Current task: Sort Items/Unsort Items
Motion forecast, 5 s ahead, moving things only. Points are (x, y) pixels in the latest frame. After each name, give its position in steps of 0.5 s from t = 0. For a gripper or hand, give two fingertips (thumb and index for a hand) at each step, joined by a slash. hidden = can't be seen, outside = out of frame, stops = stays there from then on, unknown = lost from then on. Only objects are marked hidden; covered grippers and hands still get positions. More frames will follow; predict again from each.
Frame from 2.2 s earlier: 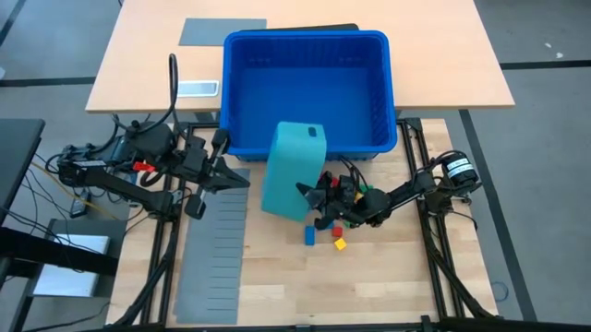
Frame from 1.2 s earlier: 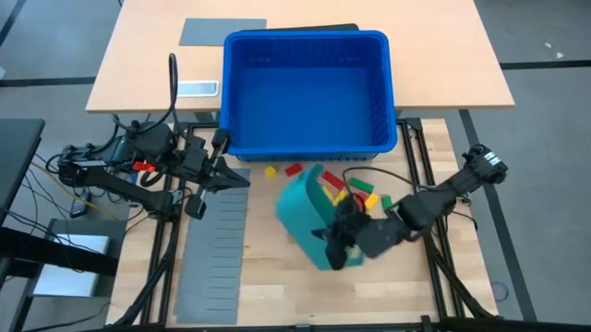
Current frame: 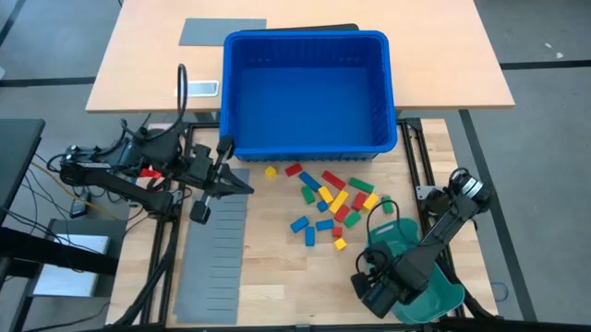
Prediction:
green cylinder block: hidden hidden hidden (59, 304) (227, 233) (254, 208) (282, 183) (267, 187) (255, 189) (250, 190) (249, 190)
hand on the left: outside outside outside (25, 312)/(35, 321) (54, 303)/(71, 312) outside outside outside outside outside outside
robot's left gripper: (255, 190)/(255, 190) (258, 191)/(257, 191) (257, 191)/(257, 192) (257, 192)/(257, 192) (257, 192)/(257, 193) (257, 194)/(256, 195) (257, 194)/(257, 194) (252, 202)/(252, 203) (240, 248)/(240, 248) (232, 268)/(232, 268) (222, 322)/(221, 325)
robot's right gripper: (381, 276)/(381, 276) (380, 266)/(380, 266) (378, 266)/(380, 265) (374, 267)/(381, 264) (364, 247)/(368, 243) (363, 230)/(364, 230) (376, 230)/(376, 230) (344, 220)/(344, 220) (314, 238)/(314, 238) (274, 251)/(274, 251) (271, 256)/(271, 256)

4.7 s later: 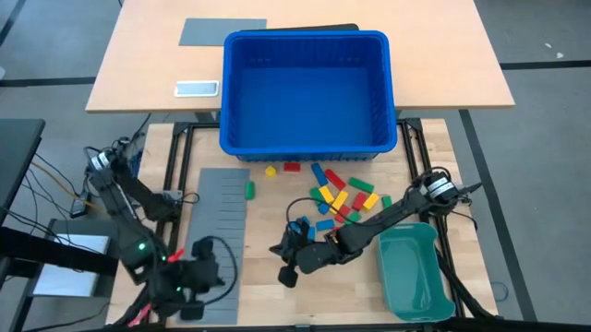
gray slotted divider: (216, 241) (216, 241) (216, 241) (216, 241) (217, 250) (217, 253) (216, 253) (215, 248) (216, 252) (216, 257) (216, 258)
green cylinder block: (249, 190) (249, 190) (249, 190) (249, 190) (251, 190) (251, 190) (251, 190) (251, 190) (254, 191) (262, 191) (274, 193)
robot's left gripper: (224, 288)/(224, 289) (221, 327)/outside outside (220, 310)/(217, 327) (222, 316)/outside (225, 328)/outside (224, 330)/outside (221, 318)/outside (218, 330)/outside outside outside
robot's right gripper: (270, 251)/(271, 251) (271, 258)/(271, 258) (273, 264)/(273, 264) (273, 264)/(273, 264) (273, 264)/(273, 264) (273, 264)/(273, 264) (277, 271)/(277, 270) (280, 275)/(280, 275) stops

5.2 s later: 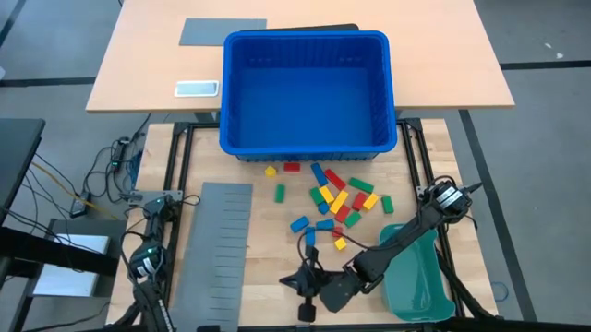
gray slotted divider: (216, 258) (216, 258) (216, 257) (215, 257) (214, 256) (216, 259) (224, 258) (228, 258) (231, 257) (232, 260) (231, 264)
green cylinder block: (280, 194) (291, 195) (304, 195) (304, 196) (298, 199) (291, 201) (288, 203) (288, 203) (293, 201) (299, 199) (300, 198)
robot's left gripper: outside outside outside outside outside outside (232, 330)/(232, 330) (235, 327)/(235, 328) (237, 326)/(237, 326) outside outside
robot's right gripper: (281, 285)/(281, 285) (284, 296)/(284, 294) (283, 295)/(283, 293) (283, 295)/(283, 293) (283, 296)/(283, 293) (282, 298)/(282, 294) (278, 311)/(275, 297) (260, 313)/(258, 297) (244, 294)/(244, 288) (243, 295)/(243, 295) (240, 302)/(240, 302)

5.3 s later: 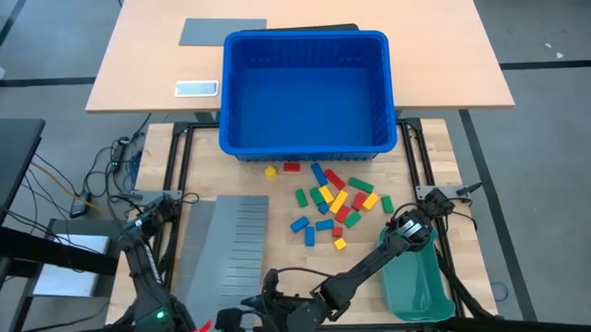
gray slotted divider: (231, 267) (231, 268) (231, 270) (237, 246) (245, 219) (252, 210) (257, 213) (259, 205) (259, 191) (261, 175) (263, 159)
green cylinder block: (301, 197) (301, 197) (302, 197) (306, 193) (311, 189) (313, 189) (313, 190) (313, 194) (312, 205) stops
robot's left gripper: outside outside outside (221, 323)/outside (220, 253)/(217, 268) (232, 233)/(229, 251) (241, 244)/(240, 248) (242, 223)/(242, 224) (236, 197)/(236, 197) (228, 173)/(228, 174) (223, 155)/(223, 155)
robot's right gripper: (240, 302)/(240, 302) (244, 303)/(244, 303) (256, 281)/(256, 281) (266, 254)/(266, 254) (259, 227)/(259, 227) (256, 221)/(256, 221) (257, 225)/(257, 225) (262, 227)/(263, 219) (286, 235)/(292, 220) (305, 230)/(311, 217) (302, 225)/(305, 217)

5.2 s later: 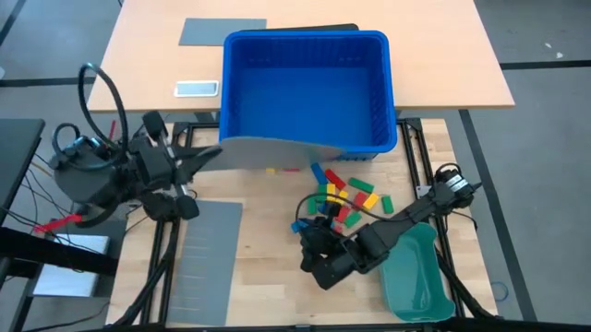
gray slotted divider: (264, 153) (278, 133) (290, 120) (295, 82) (294, 92) (293, 95) (293, 86) (292, 76) (295, 66) stops
robot's left gripper: (220, 144)/(220, 144) (221, 121)/(221, 121) (234, 95)/(234, 95) (242, 63)/(242, 63) (248, 68)/(248, 68) (262, 66)/(262, 66) (263, 62)/(263, 62) (261, 59)/(261, 59) (242, 53)/(244, 58) (230, 58)/(233, 63) (218, 47)/(221, 52)
robot's right gripper: (297, 224)/(300, 218) (298, 221)/(298, 219) (320, 188)/(320, 188) (341, 138)/(342, 136) (336, 114)/(341, 102) (340, 99)/(345, 86) (337, 92)/(341, 79) (323, 93)/(323, 92) (333, 71)/(333, 71) (336, 74)/(336, 74) (335, 69)/(335, 69)

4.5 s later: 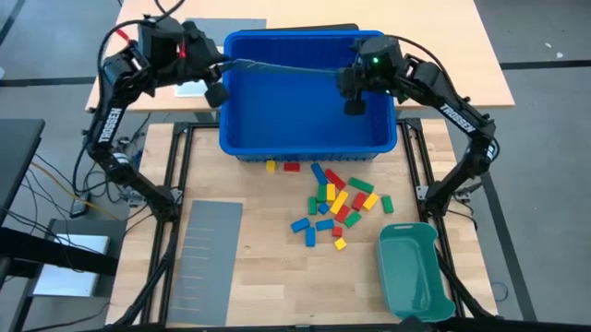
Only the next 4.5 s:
gray slotted divider: (295, 69) (297, 69) (299, 73) (301, 69) (305, 77) (306, 82) (307, 83) (307, 84) (307, 82) (307, 76)
hand on the right: outside outside outside outside (395, 330)/(389, 322) (391, 329)/(383, 314) (389, 326)/(380, 307) (387, 322)/(378, 301) (390, 323)/(381, 304) (400, 329)/(392, 314)
robot's left gripper: (230, 58)/(233, 63) (218, 47)/(221, 52) (213, 44)/(216, 48) (213, 44)/(217, 49) (213, 45)/(217, 50) (215, 48)/(218, 53) (215, 48)/(218, 53) (218, 50)/(221, 55) (218, 55)/(220, 60) (223, 57)/(226, 62)
robot's right gripper: (336, 74)/(336, 74) (335, 69)/(335, 69) (341, 74)/(341, 74) (340, 72)/(340, 72) (331, 76)/(331, 76) (324, 81)/(324, 81) (327, 77)/(327, 77) (327, 78)/(327, 78) (329, 79)/(329, 79) (334, 72)/(334, 72)

